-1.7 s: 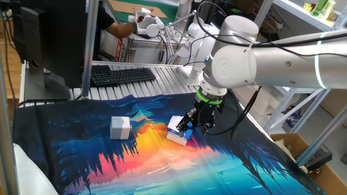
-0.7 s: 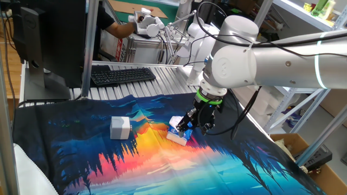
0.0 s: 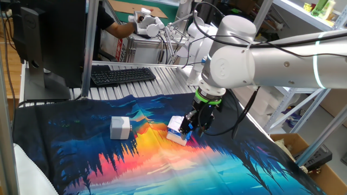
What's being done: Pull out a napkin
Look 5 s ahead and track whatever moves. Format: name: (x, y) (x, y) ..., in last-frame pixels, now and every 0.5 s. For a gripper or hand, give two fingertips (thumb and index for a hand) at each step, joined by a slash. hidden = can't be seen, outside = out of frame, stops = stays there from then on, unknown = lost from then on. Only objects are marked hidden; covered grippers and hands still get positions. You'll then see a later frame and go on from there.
gripper: (183, 138)/(199, 135) (186, 139)/(194, 136) (191, 138)/(191, 138) (190, 138)/(190, 138) (189, 134)/(189, 134) (188, 131)/(188, 131) (187, 127)/(187, 127) (187, 122)/(187, 122) (186, 120)/(186, 120) stops

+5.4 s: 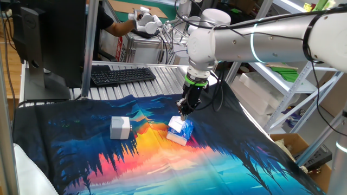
human hand on the right: (142, 19)/(141, 15) (142, 19)/(141, 15) (143, 22)/(142, 18) (145, 27)/(145, 22) (145, 29)/(146, 24) (145, 29)/(146, 24) (145, 29)/(146, 24) (144, 29)/(144, 24) (142, 28)/(142, 24) (142, 30)/(142, 25) (141, 32)/(141, 27)
gripper: (183, 119)/(183, 119) (183, 119)/(183, 119) (183, 119)/(183, 119) (183, 119)/(183, 119) (183, 119)/(183, 119) (184, 120)/(184, 120) (183, 119)/(183, 119) (181, 116)/(181, 116) (176, 114)/(176, 114) (174, 117)/(175, 117) (172, 119)/(177, 118)

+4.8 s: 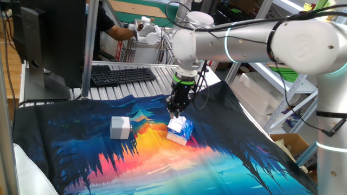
white paper napkin: (177, 123) (177, 123) (176, 123) (176, 125) (175, 125) (175, 126) (175, 126) (177, 126) (177, 126) (179, 122) (180, 116)
human hand on the right: (142, 31)/(142, 26) (141, 33)/(141, 28) (140, 34)/(140, 29) (140, 36)/(140, 31) (140, 36)/(140, 32) (140, 37)/(140, 33) (140, 37)/(140, 34) (140, 37)/(140, 33) (140, 37)/(140, 33) (141, 30)/(141, 25) (143, 24)/(144, 19)
gripper: (174, 118)/(175, 117) (168, 119)/(179, 118) (164, 121)/(182, 119) (163, 124)/(181, 121) (163, 127)/(180, 123) (163, 128)/(179, 125) (166, 129)/(177, 126) (170, 128)/(172, 127) (171, 126)/(171, 126) (174, 117)/(174, 117) (179, 106)/(179, 106)

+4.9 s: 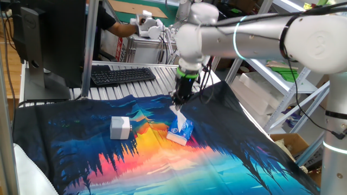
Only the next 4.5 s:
white paper napkin: (179, 117) (181, 112) (182, 108) (184, 105) (182, 106) (176, 109) (168, 113) (165, 145) (160, 140) (157, 136)
human hand on the right: (143, 25)/(143, 20) (145, 21)/(145, 16) (145, 16)/(146, 11) (144, 13)/(145, 9) (142, 12)/(143, 7) (139, 12)/(140, 7) (136, 13)/(137, 8) (136, 15)/(136, 10) stops
gripper: (178, 107)/(178, 107) (184, 102)/(184, 102) (186, 93)/(186, 93) (186, 88)/(186, 88) (183, 88)/(183, 88) (177, 89)/(177, 89) (173, 95)/(173, 95) (171, 101)/(173, 100) (168, 103)/(177, 101) (163, 103)/(182, 99)

